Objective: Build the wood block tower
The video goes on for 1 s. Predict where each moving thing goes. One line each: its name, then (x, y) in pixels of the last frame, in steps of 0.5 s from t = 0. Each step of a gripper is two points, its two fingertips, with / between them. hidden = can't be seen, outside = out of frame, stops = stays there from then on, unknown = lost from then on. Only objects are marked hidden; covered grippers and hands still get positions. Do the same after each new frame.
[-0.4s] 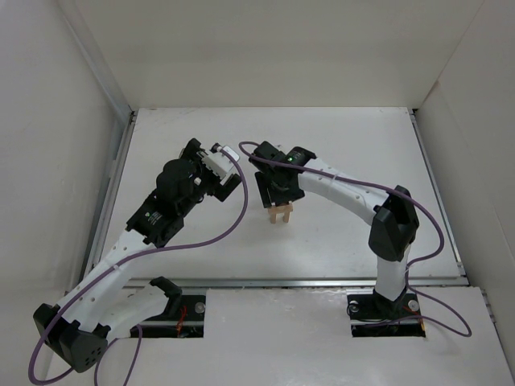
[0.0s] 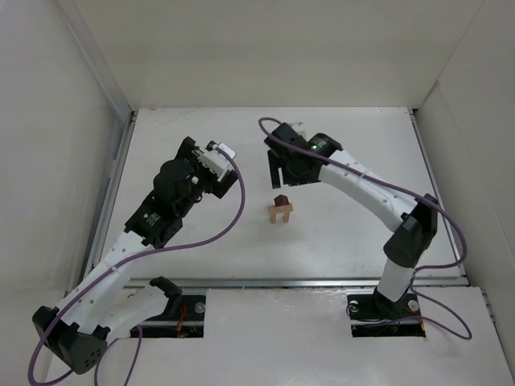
robot's right gripper: (281, 183)/(308, 179) (424, 142)/(453, 159) (419, 140)/(449, 158)

